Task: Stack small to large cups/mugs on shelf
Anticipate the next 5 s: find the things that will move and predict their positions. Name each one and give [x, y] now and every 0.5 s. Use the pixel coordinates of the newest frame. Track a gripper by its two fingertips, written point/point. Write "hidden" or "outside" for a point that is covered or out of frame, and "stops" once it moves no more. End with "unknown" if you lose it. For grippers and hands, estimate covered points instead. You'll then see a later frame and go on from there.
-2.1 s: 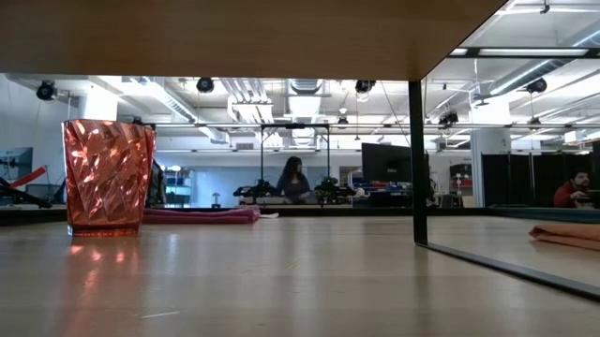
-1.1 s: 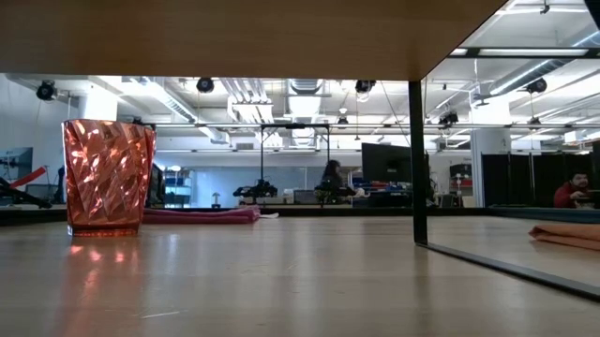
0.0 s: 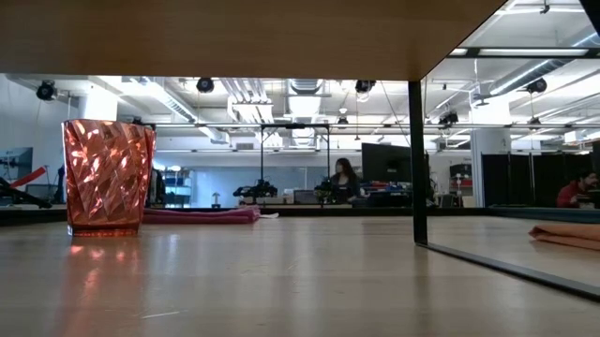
pink faceted translucent cup: [109, 177] [109, 177] [109, 177] [109, 177] [109, 177] [109, 177] [109, 177] [109, 177] [109, 177] [109, 177] [107, 145]
left gripper: outside outside outside outside outside outside outside [109, 88]/[101, 86] [119, 110]/[119, 107] [127, 148]/[136, 141] [124, 125]/[134, 120]

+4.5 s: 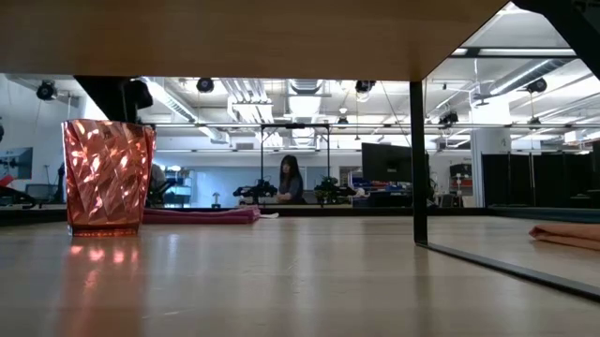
pink faceted translucent cup: [109, 177] [107, 145] [105, 113] [104, 88] hidden hidden hidden hidden hidden hidden hidden
left gripper: [127, 148]/[136, 141] [124, 125]/[134, 120] [121, 102]/[132, 99] [119, 84]/[130, 81] outside outside outside outside outside outside outside

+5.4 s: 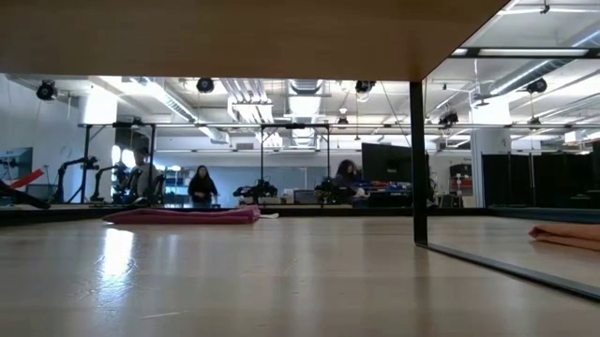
right gripper: outside outside outside outside outside outside outside [437, 13]/[452, 0] [443, 27]/[458, 5] [448, 30]/[462, 7] [459, 49]/[470, 27]

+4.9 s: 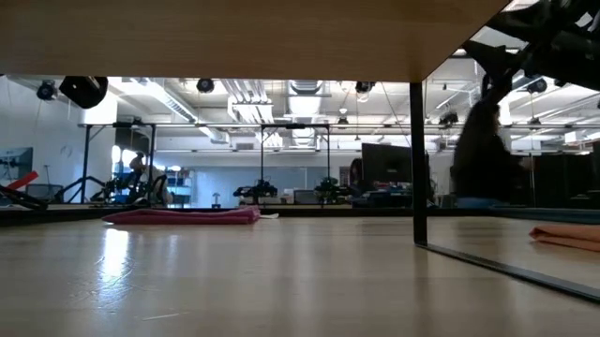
left gripper: [141, 43]/[137, 26] [142, 56]/[139, 38] [144, 71]/[141, 52] stops
right gripper: [458, 43]/[471, 21] [459, 71]/[465, 51] [457, 107]/[463, 86] stops

